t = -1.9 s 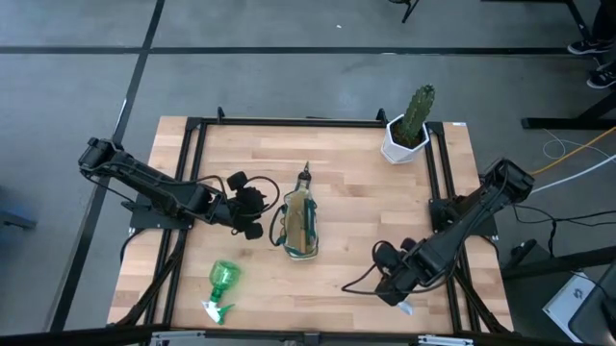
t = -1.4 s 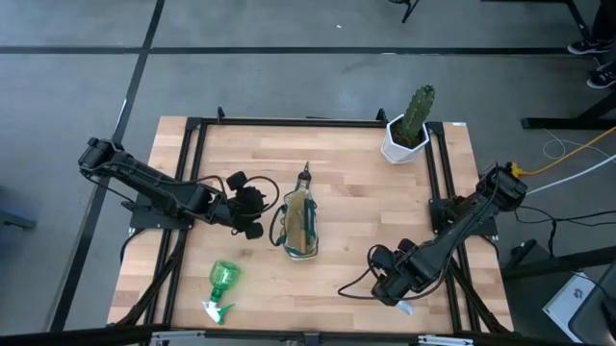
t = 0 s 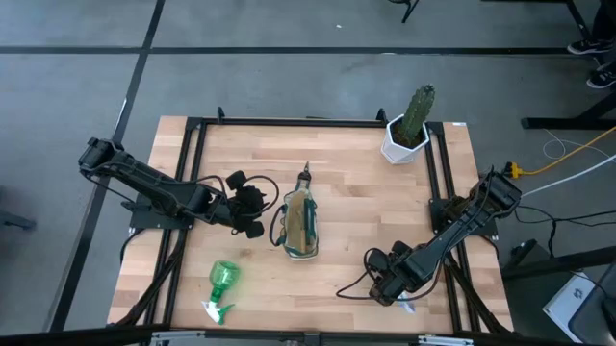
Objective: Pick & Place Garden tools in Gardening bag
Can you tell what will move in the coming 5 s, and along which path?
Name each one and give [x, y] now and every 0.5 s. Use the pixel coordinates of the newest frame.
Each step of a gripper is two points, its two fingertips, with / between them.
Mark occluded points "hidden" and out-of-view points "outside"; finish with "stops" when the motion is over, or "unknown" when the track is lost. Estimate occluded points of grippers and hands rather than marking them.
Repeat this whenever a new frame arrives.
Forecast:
small trowel with wooden handle: [398, 294] [398, 295] [398, 295] hidden [398, 283] [392, 274] [387, 265] [386, 257] [385, 249] stops
robot's left gripper: [266, 196]/[269, 202] [266, 196]/[269, 202] [269, 196]/[271, 203] [269, 196]/[271, 203] [271, 202]/[273, 210] [267, 205]/[267, 213] [247, 190]/[247, 198] stops
robot's right gripper: [379, 279]/[385, 268] [381, 277]/[387, 266] [382, 276]/[388, 266] [384, 273]/[386, 269] [376, 268]/[379, 264] [372, 263]/[375, 259] [363, 254]/[365, 251] [368, 239]/[370, 236] [371, 228]/[371, 226] [370, 234]/[372, 231] [375, 237]/[383, 228]

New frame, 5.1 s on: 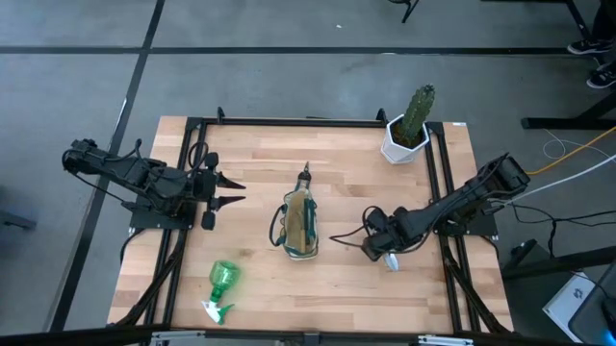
small trowel with wooden handle: [387, 251] [387, 247] [387, 244] [378, 232] [364, 215] [346, 209] [329, 206] [312, 204] [306, 210] [300, 216] [297, 219]
robot's right gripper: [374, 238]/[383, 229] [374, 237]/[379, 232] [373, 232]/[376, 230] [367, 220]/[369, 217] [346, 208]/[347, 205] [323, 185]/[324, 181] [319, 177]/[320, 172] [302, 197]/[302, 192] [295, 213]/[295, 208] [290, 217]/[290, 213] [290, 216]/[290, 211]

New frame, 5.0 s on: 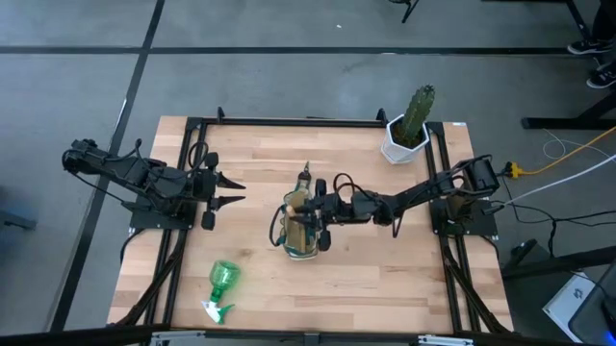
small trowel with wooden handle: [297, 219] [296, 229] [296, 235] [296, 237] [296, 237] [296, 237] [296, 237] [296, 237] [296, 237] [295, 244] [295, 246]
robot's right gripper: [290, 216]/[290, 211] [290, 216]/[290, 203] [293, 217]/[294, 203] [305, 207]/[308, 194] [314, 175]/[318, 167] [311, 161]/[316, 153] [301, 159]/[305, 150] [310, 157]/[312, 147] [319, 191]/[319, 181] [301, 210]/[299, 199] [295, 182]/[298, 171]

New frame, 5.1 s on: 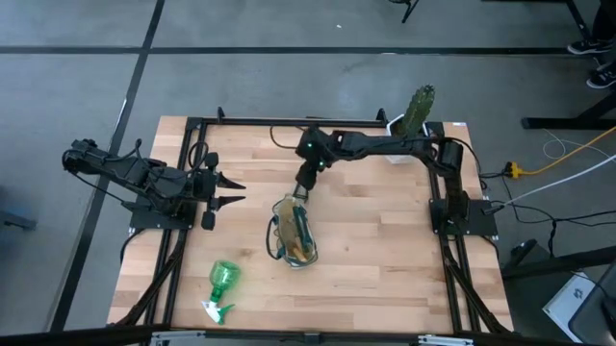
green-handled pruning shears: [302, 186] [302, 186] [303, 186] [305, 185] [305, 184] [306, 184] [306, 184] [307, 179] [303, 173] [296, 188] [288, 207]
robot's right gripper: [297, 177]/[302, 168] [305, 184]/[311, 175] [308, 186]/[312, 176] [318, 182]/[321, 171] [322, 186]/[322, 183] [321, 187]/[322, 184] [323, 187]/[323, 185] [323, 179]/[324, 178] [320, 170]/[320, 168] [316, 191]/[315, 190] [320, 214]/[319, 212]

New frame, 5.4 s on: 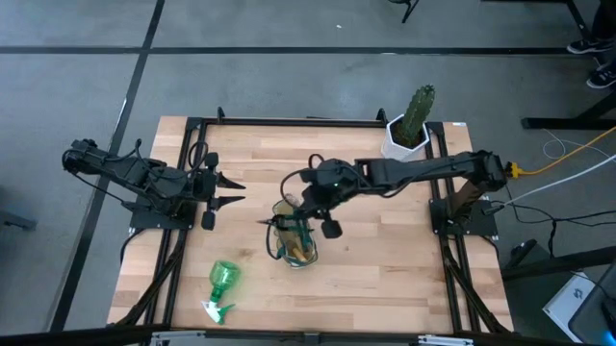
green-handled pruning shears: [281, 223] [278, 238] [278, 238] [276, 238] [273, 229] [270, 202] [268, 182] [270, 180] [274, 187] [276, 196] [281, 205]
robot's left gripper: [245, 189]/[245, 197] [246, 187]/[245, 195] [256, 190]/[256, 198] [269, 196]/[270, 205] [275, 206]/[275, 222] [273, 201]/[275, 215] [277, 186]/[282, 199] [276, 178]/[281, 186] [278, 182]/[280, 185] [285, 197]/[286, 199] [290, 213]/[290, 215]
robot's right gripper: [296, 218]/[295, 216] [291, 232]/[291, 230] [291, 234]/[291, 232] [289, 233]/[288, 231] [286, 229]/[285, 227] [284, 199]/[284, 197] [280, 180]/[281, 178] [280, 175]/[280, 173] [283, 183]/[284, 178] [323, 211]/[322, 198] [359, 218]/[357, 209]

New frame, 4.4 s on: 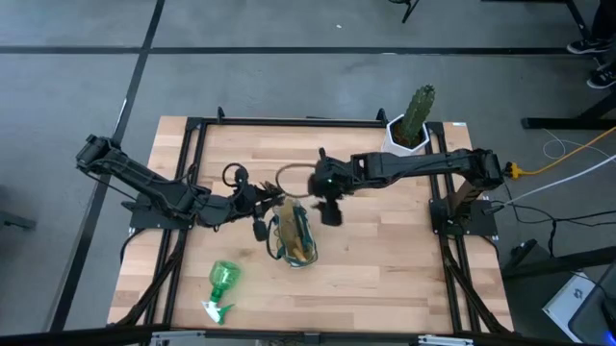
green-handled pruning shears: [275, 194] [280, 203] [285, 212] [287, 218] [290, 223] [290, 225] [290, 230] [290, 233] [294, 231] [297, 228] [298, 227]
robot's left gripper: [283, 193]/[284, 195] [290, 211]/[290, 214] [295, 216]/[295, 219] [296, 223]/[296, 225] [301, 226]/[300, 228] [302, 226]/[302, 228] [302, 238]/[302, 241] [299, 234]/[299, 238] [299, 223]/[300, 232] [298, 219]/[300, 232] [289, 212]/[292, 223]
robot's right gripper: [311, 206]/[311, 193] [353, 217]/[351, 207] [384, 216]/[383, 212] [371, 226]/[370, 222] [361, 221]/[360, 216] stops

